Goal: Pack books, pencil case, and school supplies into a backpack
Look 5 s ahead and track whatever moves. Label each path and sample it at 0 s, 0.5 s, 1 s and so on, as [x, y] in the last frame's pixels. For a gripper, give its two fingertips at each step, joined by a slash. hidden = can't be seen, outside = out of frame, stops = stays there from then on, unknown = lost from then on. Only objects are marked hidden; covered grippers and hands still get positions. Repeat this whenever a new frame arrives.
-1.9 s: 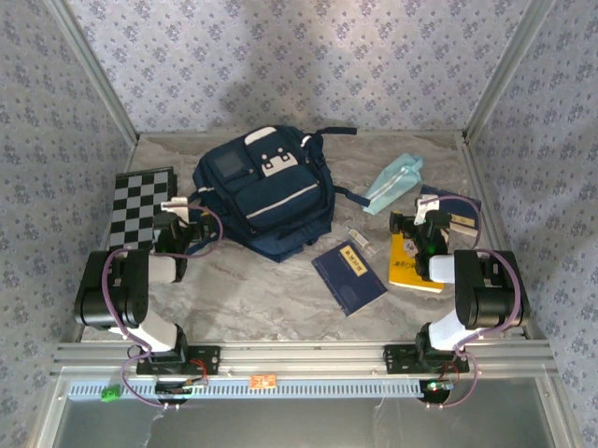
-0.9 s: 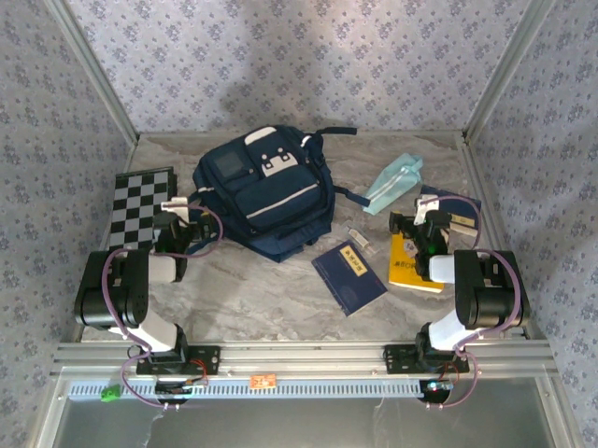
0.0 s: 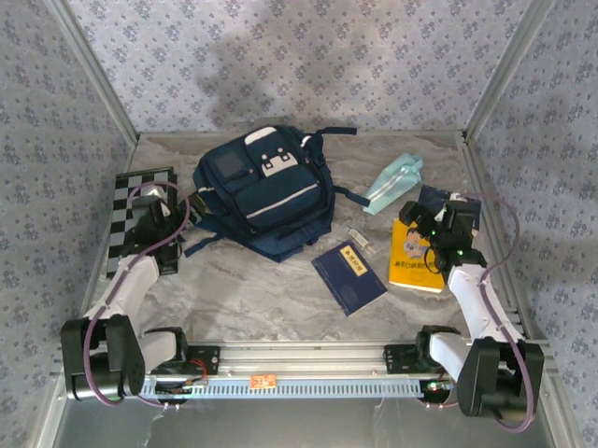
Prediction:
navy backpack: [265, 191] [265, 191] [265, 191] [263, 192] [260, 193] [258, 194] [257, 194] [256, 194] [259, 187] [263, 178] [261, 180]
left gripper: [205, 201]/[198, 219] [241, 218]/[228, 239] [264, 228]/[246, 248] [264, 216]/[248, 236] [239, 193]/[225, 212] [221, 181]/[207, 203] [251, 223]/[228, 248] [265, 231]/[244, 253] [248, 210]/[234, 226] [225, 184]/[219, 194] [253, 216]/[247, 226]
right gripper: [403, 208]/[405, 223] [343, 205]/[346, 222] [321, 196]/[325, 209] [317, 195]/[319, 207] [283, 213]/[287, 227] [267, 217]/[273, 233] [304, 189]/[309, 203] [313, 186]/[316, 197] [306, 192]/[308, 200] [295, 200]/[298, 205] [295, 201]/[298, 206]

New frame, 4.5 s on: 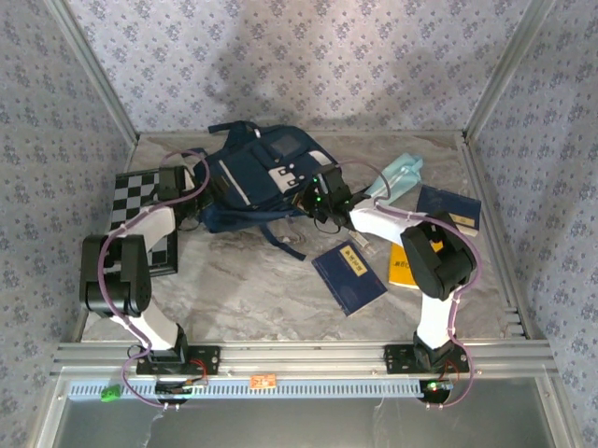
left gripper: [225, 184]/[219, 194] [253, 216]/[247, 226] [280, 248]/[275, 258] [291, 244]/[288, 251] [293, 234]/[290, 240] [291, 232]/[288, 237] [284, 235]/[282, 240] [274, 236]/[272, 241] [270, 236]/[268, 241] [277, 233]/[275, 240] [281, 231]/[279, 239]
right gripper: [295, 200]/[298, 205] [295, 201]/[298, 206] [294, 202]/[297, 207] [293, 203]/[296, 209] [292, 205]/[295, 211] [292, 205]/[294, 211] [292, 205]/[294, 211] [299, 199]/[301, 205] [305, 194]/[310, 202] [311, 190]/[322, 204] [310, 191]/[322, 207]

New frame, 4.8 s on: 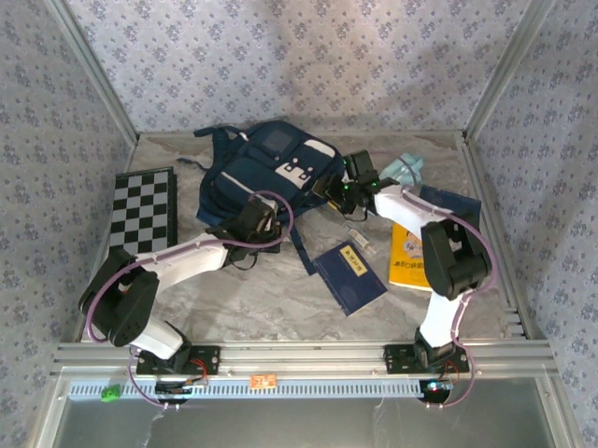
left gripper: [281, 231]/[279, 240] [280, 231]/[278, 238] [279, 231]/[278, 237] [280, 232]/[278, 238] [281, 233]/[279, 239] [279, 235]/[277, 241] [273, 237]/[272, 243] [268, 239]/[266, 245] [269, 238]/[267, 244] stops
right gripper: [315, 188]/[329, 204] [303, 196]/[313, 211] [291, 204]/[296, 217] [296, 200]/[305, 214] [301, 196]/[313, 210] [304, 195]/[317, 208] [305, 198]/[314, 210] [307, 200]/[311, 212] [307, 196]/[314, 209] [287, 211]/[305, 230] [283, 216]/[293, 228]

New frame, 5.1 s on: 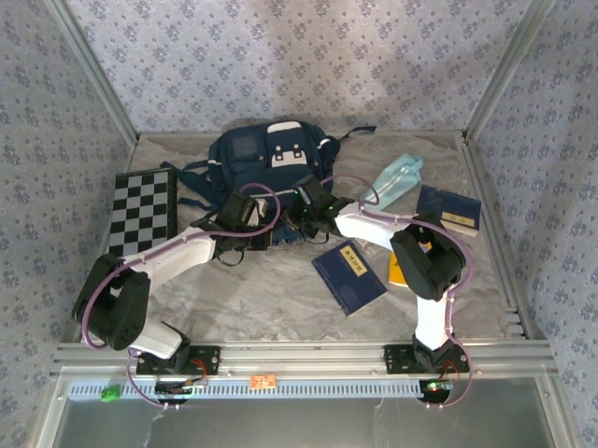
dark blue book with yellow label: [349, 278] [349, 278] [349, 278] [349, 278] [349, 278] [349, 278] [349, 278] [349, 278] [322, 281] stops
left gripper: [272, 235]/[270, 241] [261, 232]/[259, 238] [232, 223]/[231, 229] [217, 205]/[216, 211] [214, 193]/[212, 201] [235, 203]/[232, 220] [286, 247]/[280, 261] [301, 258]/[293, 272] [291, 264]/[283, 278] [305, 271]/[296, 284] [309, 271]/[300, 285]
right gripper: [283, 216]/[291, 227] [290, 213]/[293, 218] [296, 210]/[300, 216] [295, 221]/[299, 227] [275, 217]/[293, 235] [319, 216]/[329, 230] [352, 248]/[360, 260] [350, 256]/[360, 268] [321, 276]/[342, 288] [331, 273]/[346, 287] [323, 274]/[342, 287]

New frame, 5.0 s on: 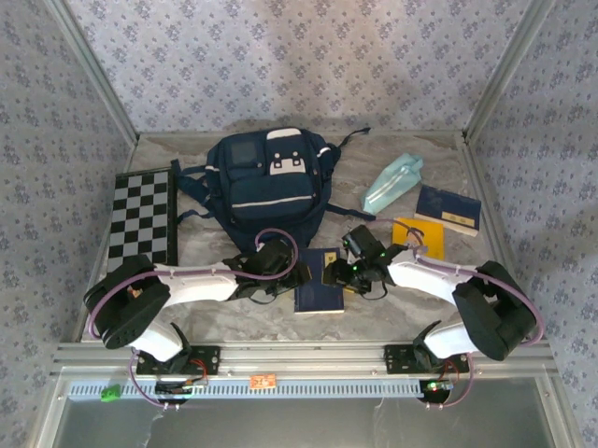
dark blue book with yellow label: [319, 281] [315, 279] [313, 277] [312, 277] [325, 267] [337, 252] [343, 239] [343, 236] [344, 236] [339, 238] [303, 231]
left gripper: [309, 271]/[300, 285] [308, 272]/[299, 286] [307, 273]/[298, 287] [307, 273]/[298, 287] [301, 256]/[296, 270] [297, 235]/[292, 247] [298, 219]/[285, 229] [295, 213]/[285, 220] [290, 207]/[285, 211] [284, 189]/[280, 193] [285, 177]/[281, 181]
right gripper: [323, 274]/[342, 287] [324, 272]/[339, 284] [325, 270]/[336, 282] [328, 272]/[332, 281] [341, 263]/[341, 269] [354, 250]/[352, 255] [360, 238]/[359, 243] [361, 235]/[359, 240] [362, 235]/[360, 240] [357, 236]/[356, 242] [322, 228]/[320, 233]

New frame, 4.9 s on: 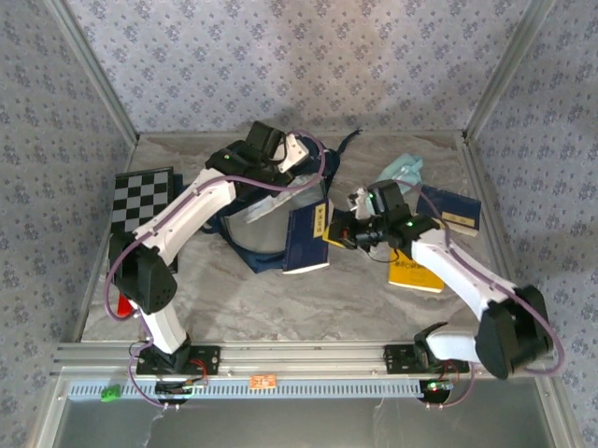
dark blue book with yellow label: [307, 236] [285, 211] [268, 192] [272, 197] [277, 204] [274, 196] [271, 191] hidden hidden hidden hidden
left gripper: [286, 177]/[281, 181] [283, 175]/[278, 179] [280, 174]/[275, 177] [279, 174]/[275, 177] [281, 174]/[276, 178] [282, 175]/[278, 178] [283, 175]/[278, 179] [280, 192]/[275, 195] [311, 216]/[306, 223] [365, 238]/[362, 252] [372, 245]/[369, 260]
right gripper: [326, 232]/[324, 238] [304, 209]/[303, 215] [286, 191]/[287, 197] [285, 193]/[291, 204] [283, 225]/[289, 237] [286, 216]/[291, 227] [291, 212]/[296, 224] [336, 212]/[340, 225] [389, 219]/[397, 236] [432, 233]/[446, 255] [420, 245]/[436, 267]

